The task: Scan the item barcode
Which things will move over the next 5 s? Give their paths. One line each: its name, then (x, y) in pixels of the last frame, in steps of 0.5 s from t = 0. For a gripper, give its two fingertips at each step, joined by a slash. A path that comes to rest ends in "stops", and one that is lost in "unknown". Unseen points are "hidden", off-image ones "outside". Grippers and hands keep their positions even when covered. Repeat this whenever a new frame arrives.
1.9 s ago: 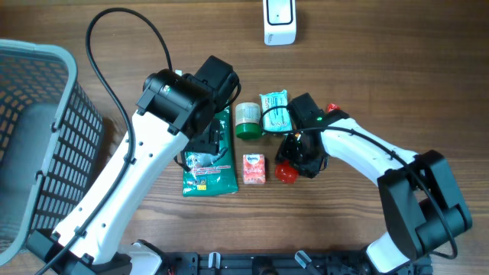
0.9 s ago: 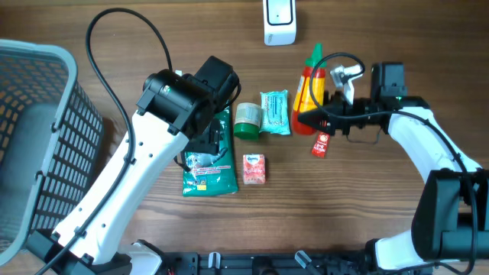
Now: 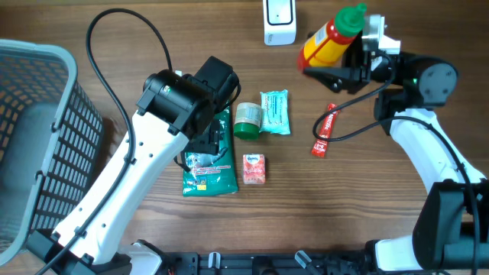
red and yellow sauce bottle with green cap: (330, 40) (308, 65) (314, 39) (315, 39) (300, 24) (335, 24) (402, 38) hidden hidden (487, 131) hidden
robot's right gripper: (305, 65)/(310, 36) (273, 73)/(284, 40) (278, 77)/(283, 44) (292, 62)/(302, 54) (276, 50)/(292, 51) (269, 24)/(285, 29) (333, 43)/(348, 52) outside outside (463, 70)/(482, 103) (283, 70)/(316, 88)

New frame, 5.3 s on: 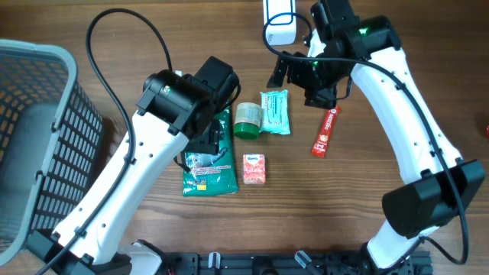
red coffee stick sachet: (325, 131) (325, 131) (325, 131) (326, 130) (327, 128) (324, 127) (304, 132) (278, 138) (256, 130) (243, 122) (263, 100)
small jar with green lid: (248, 121) (248, 121) (248, 121) (248, 121) (248, 121) (248, 121) (247, 121) (240, 120) (235, 120) (235, 119) (238, 119)
robot's right gripper: (269, 85)/(304, 101) (325, 92)/(368, 113) (310, 119)/(335, 132) (314, 121)/(333, 129) (322, 121)/(330, 123) (323, 124)/(324, 125) (301, 131)/(301, 132) (274, 132)/(275, 132) (254, 123)/(254, 123) (242, 113)/(242, 113) (261, 95)/(261, 95)

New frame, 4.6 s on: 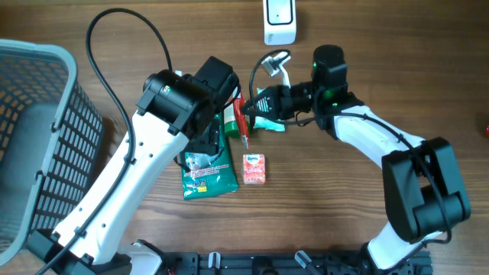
red coffee stick sachet: (241, 119) (272, 93) (281, 89) (282, 87) (282, 94) (296, 109) (304, 118) (296, 111) (294, 117) (301, 117) (307, 106)
robot's right gripper: (242, 110)/(242, 110) (275, 83)/(275, 83) (283, 80)/(283, 80) (288, 77)/(288, 77) (284, 87)/(284, 87) (301, 102)/(301, 102) (309, 118)/(309, 118) (296, 103)/(296, 103) (297, 112)/(297, 112) (303, 106)/(303, 106) (318, 102)/(318, 103)

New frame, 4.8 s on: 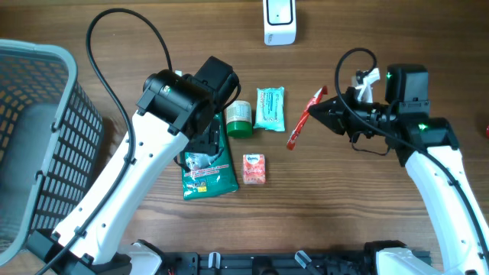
red coffee stick sachet: (306, 117) (310, 90) (307, 43) (293, 9) (291, 5) (352, 18) (462, 91) (485, 112) stops
robot's right gripper: (311, 109)/(311, 109) (316, 85)/(317, 85) (312, 15)/(312, 15) outside outside (345, 8)/(346, 9) outside (484, 55)/outside (339, 57)/(370, 82) (279, 68)/(314, 81) (265, 87)/(290, 89)

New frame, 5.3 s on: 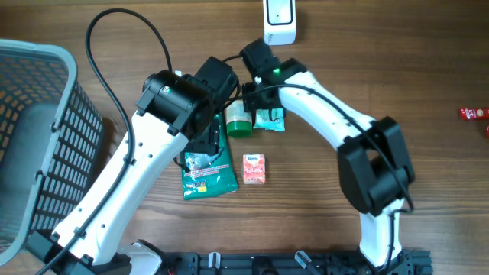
light teal wipes pack: (270, 109) (270, 109) (276, 115) (296, 125) (309, 131) (309, 130) (296, 127) (279, 123) (263, 118) (263, 118) (264, 112)
robot's right gripper: (250, 102)/(273, 99) (257, 107)/(271, 106) (261, 113)/(261, 113) (302, 124)/(307, 123) (293, 130)/(314, 131) (307, 131)/(309, 131) (265, 127)/(267, 127) (256, 133)/(257, 133) (262, 124)/(262, 124) (262, 124)/(262, 124) (264, 117)/(264, 117)

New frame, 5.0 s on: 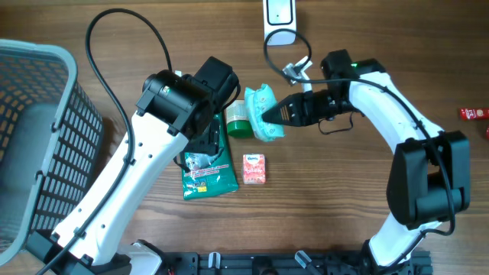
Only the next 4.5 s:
light teal wipes pack: (264, 112) (273, 105) (272, 102) (272, 106) (276, 102) (283, 86) (290, 70) hidden hidden hidden
robot's right gripper: (264, 117)/(264, 117) (272, 109)/(272, 110) (272, 106)/(271, 107) (272, 111)/(272, 112) (272, 111)/(272, 113) (271, 107)/(272, 109) (286, 67)/(288, 68) (296, 8)/(298, 8) (272, 0)/outside (306, 8)/(308, 8)

